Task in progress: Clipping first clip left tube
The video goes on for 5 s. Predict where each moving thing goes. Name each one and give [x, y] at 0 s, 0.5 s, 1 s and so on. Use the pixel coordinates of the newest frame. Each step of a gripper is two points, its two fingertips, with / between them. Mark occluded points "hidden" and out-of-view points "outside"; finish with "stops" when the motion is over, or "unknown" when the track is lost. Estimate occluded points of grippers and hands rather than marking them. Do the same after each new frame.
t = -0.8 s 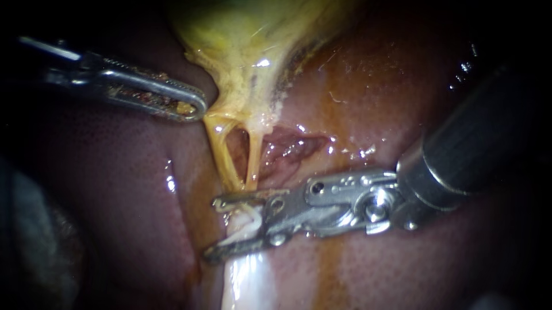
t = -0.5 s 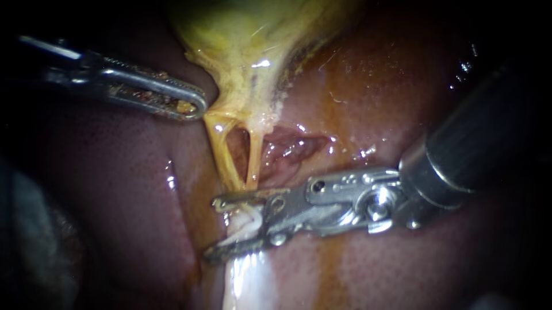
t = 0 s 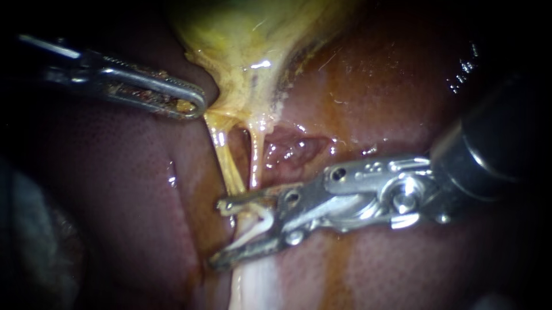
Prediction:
white surgical clip: [252, 225] [260, 215] [269, 205] [278, 195] [273, 193] [270, 191] [269, 184] [268, 175] [280, 164] [286, 174] [279, 179]
right gripper: [217, 207]/[210, 263] [226, 196]/[220, 253] [235, 186]/[230, 242] [243, 176]/[241, 231] [242, 175]/[237, 227] [240, 174]/[235, 223] [239, 168]/[234, 216] [240, 159]/[234, 205] [250, 148]/[243, 196] [255, 159]/[248, 209] [247, 164]/[242, 215]

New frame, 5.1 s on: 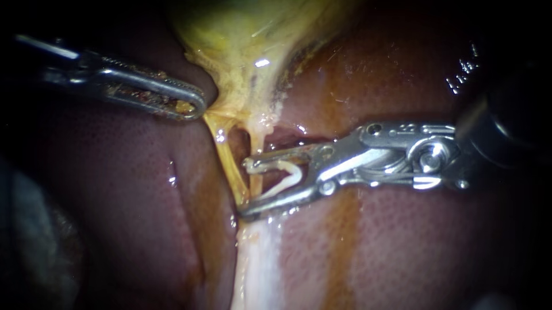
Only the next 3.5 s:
white surgical clip: [277, 179] [268, 183] [247, 193] [231, 214] [226, 230] [226, 233] [227, 227] [226, 225]
yellow duct tube: [229, 169] [229, 169] [229, 170] [225, 174] [219, 179] stops
right gripper: [244, 164]/[240, 216] [238, 168]/[232, 217] [217, 177]/[210, 226] [199, 198]/[193, 250] [192, 216]/[188, 270] [189, 224]/[187, 266] [190, 226]/[187, 247] [190, 229]/[190, 239]

